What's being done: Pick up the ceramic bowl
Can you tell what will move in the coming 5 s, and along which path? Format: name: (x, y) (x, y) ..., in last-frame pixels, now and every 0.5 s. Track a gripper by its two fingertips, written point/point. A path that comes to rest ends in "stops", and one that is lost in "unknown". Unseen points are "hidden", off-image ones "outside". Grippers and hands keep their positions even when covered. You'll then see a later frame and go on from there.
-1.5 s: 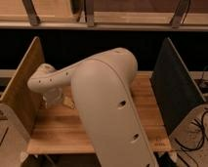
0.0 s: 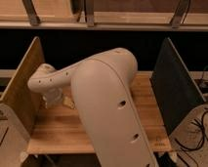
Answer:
robot's right gripper: (50, 111)/(72, 110) (50, 110)/(72, 109) (57, 97)/(79, 93) (59, 94)/(81, 90) (77, 92)/(98, 92) (89, 92)/(109, 94) (94, 94)/(114, 96) (101, 91)/(120, 95) (105, 89)/(123, 93) (103, 89)/(121, 93) (102, 91)/(118, 94)

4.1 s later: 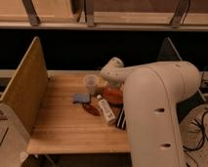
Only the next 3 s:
orange ceramic bowl: (116, 94) (115, 94) (118, 93) (124, 93) (126, 92) (124, 92) (121, 92)
robot's right gripper: (105, 89)/(123, 94) (102, 89)/(120, 93) (103, 92)/(116, 95) (109, 92)/(113, 93) (112, 89)/(114, 89) (109, 86)/(110, 86) (107, 82)/(108, 82)

